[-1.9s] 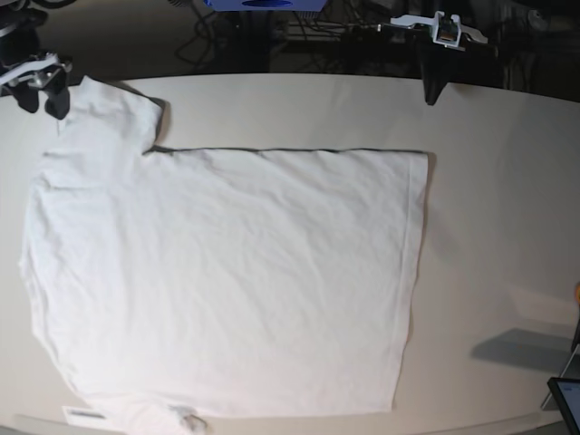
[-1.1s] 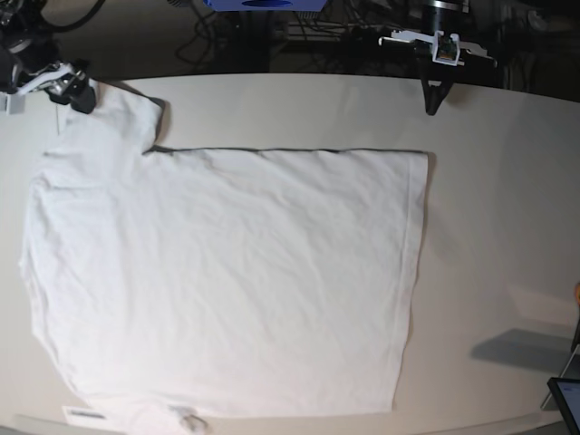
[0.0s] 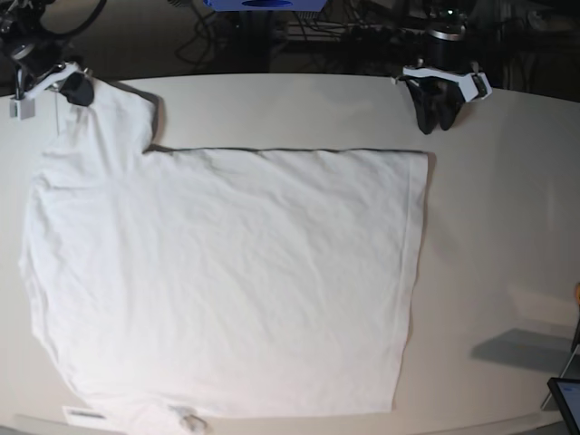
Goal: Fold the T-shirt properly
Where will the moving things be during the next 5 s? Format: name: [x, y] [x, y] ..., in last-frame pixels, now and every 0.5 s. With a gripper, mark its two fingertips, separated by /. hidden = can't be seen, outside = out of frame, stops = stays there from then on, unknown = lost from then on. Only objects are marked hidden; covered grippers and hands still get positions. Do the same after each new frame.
white T-shirt: [216, 272] [216, 272] [216, 272] [216, 272] [220, 261] [220, 258] [222, 265] [247, 287] [248, 296] [250, 302] [252, 306]
robot's left gripper: [435, 124]/[418, 128] [428, 137]/[414, 143] [416, 156]/[403, 163] [401, 165]/[400, 166] [401, 142]/[399, 143] [396, 144]/[395, 144] [395, 149]/[394, 149] [455, 185]/[454, 186] [464, 209]/[463, 210] [466, 217]/[466, 218] [469, 245]/[468, 247]
robot's right gripper: [93, 102]/[92, 101] [108, 106]/[107, 106] [107, 106]/[106, 106] [107, 106]/[106, 106] [81, 110]/[79, 110] [59, 124]/[58, 124] [42, 182]/[41, 182] [61, 238]/[59, 238] [65, 266]/[64, 266] [91, 278]/[90, 278] [97, 290]/[96, 290]

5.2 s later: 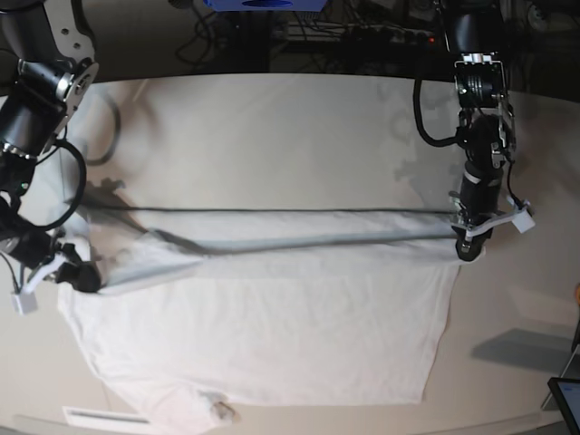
robot's left gripper: [461, 256]/[460, 258] [458, 267]/[457, 272] [479, 273]/[470, 284] [456, 188]/[456, 188] [451, 184]/[451, 184] [451, 184]/[451, 184] [451, 184]/[451, 184] [451, 184]/[451, 184] [451, 184]/[451, 184] [450, 183]/[450, 184] [453, 194]/[453, 194]
robot's right gripper: [99, 288]/[98, 288] [112, 300]/[101, 296] [85, 293]/[68, 294] [139, 254]/[118, 259] [171, 248]/[150, 248] [174, 257]/[155, 254] [165, 259]/[164, 259] [202, 302]/[202, 302] [229, 311]/[229, 311] [240, 309]/[219, 313] [193, 283]/[190, 284]

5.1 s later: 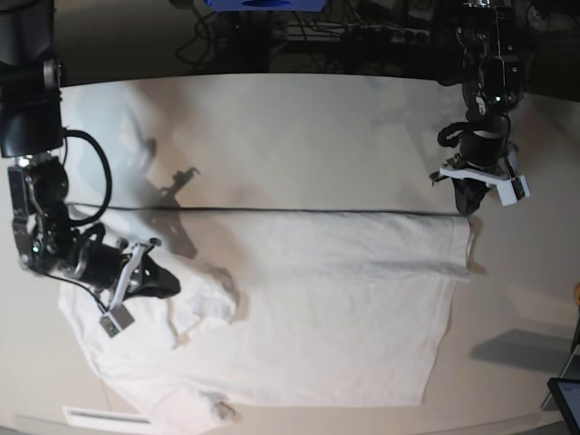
white T-shirt: [253, 308] [253, 308] [253, 308] [253, 308] [259, 294] [235, 262] [234, 259] [233, 256] [231, 243] [228, 223] [227, 216]
robot's left gripper: [456, 207]/[456, 207] [458, 221]/[446, 220] [476, 238]/[461, 241] [449, 231]/[434, 232] [449, 196]/[434, 196] [444, 164]/[428, 162] [443, 174]/[426, 171] [439, 197]/[423, 198] [434, 151]/[418, 150] [430, 132]/[414, 130] [429, 116]/[413, 113]
robot's right gripper: [183, 286]/[182, 286] [142, 251]/[138, 253] [130, 250]/[110, 255] [128, 249]/[102, 253] [130, 230]/[104, 234] [107, 182]/[80, 186] [102, 176]/[76, 180] [103, 176]/[76, 180] [101, 168]/[75, 172] [85, 149]/[58, 152] [85, 141]/[58, 145]

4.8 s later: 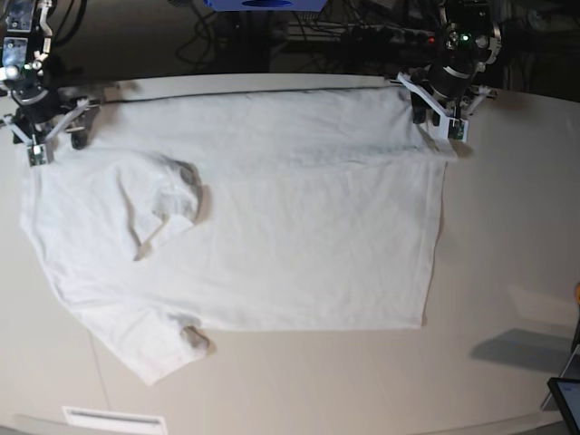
robot's left gripper: [429, 115]/[412, 113] [432, 133]/[416, 131] [448, 152]/[432, 151] [472, 239]/[455, 239] [481, 243]/[463, 243] [484, 219]/[467, 220] [510, 208]/[494, 212] [510, 208]/[494, 211] [510, 210]/[494, 213] [509, 238]/[494, 242] [500, 277]/[459, 293]
robot's right gripper: [85, 143]/[58, 147] [85, 148]/[57, 153] [82, 178]/[54, 183] [82, 259]/[55, 267] [75, 311]/[52, 311] [84, 299]/[62, 295] [67, 310]/[45, 305] [82, 302]/[60, 297] [87, 298]/[66, 293] [82, 294]/[80, 293] [82, 293]/[80, 293]

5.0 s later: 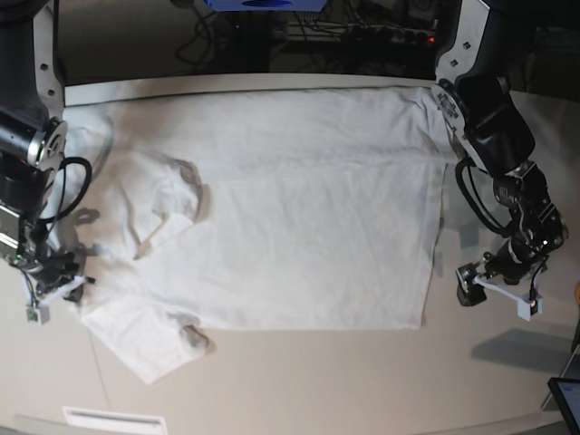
white T-shirt: [228, 216] [228, 216] [228, 216] [228, 216] [228, 216] [235, 222] [237, 220] [233, 210] [229, 200] [227, 187] [231, 179]
robot's left gripper: [500, 277]/[459, 293] [456, 308]/[416, 323] [441, 307]/[403, 323] [422, 310]/[380, 320] [397, 312]/[377, 316] [402, 307]/[400, 307] [419, 300]/[417, 300] [425, 285]/[423, 284] [427, 255]/[425, 254] [425, 224]/[423, 223] [430, 209]/[427, 209]
robot's right gripper: [82, 293]/[80, 293] [81, 293]/[79, 292] [82, 293]/[80, 292] [81, 293]/[79, 292] [81, 293]/[79, 292] [82, 301]/[80, 301] [80, 317]/[78, 317] [64, 302]/[62, 302] [55, 289]/[53, 289] [55, 256]/[53, 256] [56, 240]/[54, 240]

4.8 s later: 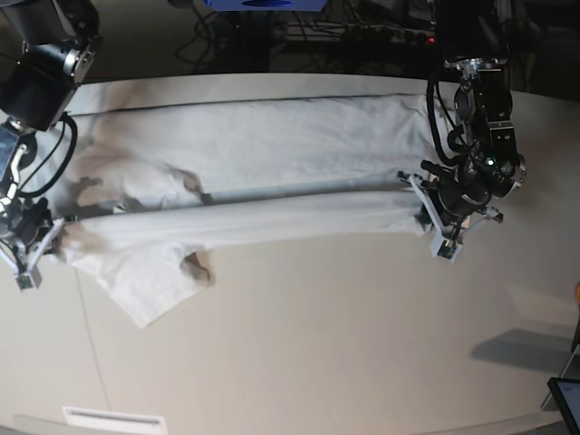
white T-shirt: [228, 181] [234, 177] [240, 173] [243, 171] [239, 170] [232, 171] [224, 172] [219, 172] stops
robot's left gripper: [427, 211]/[425, 210] [431, 203]/[429, 202] [435, 186]/[432, 185] [447, 190]/[439, 187] [457, 202]/[435, 188] [495, 235]/[469, 225] [459, 208]/[435, 196] [442, 193]/[442, 193] [454, 186]/[453, 185] [484, 176]/[483, 176] [484, 175]/[484, 175]
robot's right gripper: [54, 247]/[52, 248] [63, 234]/[61, 235] [75, 227]/[72, 227] [80, 228]/[67, 229] [62, 232]/[46, 234] [36, 222]/[3, 219] [37, 214]/[4, 209] [24, 233]/outside [116, 280]/[83, 290] [143, 294]/[114, 299] [133, 305]/[103, 310]

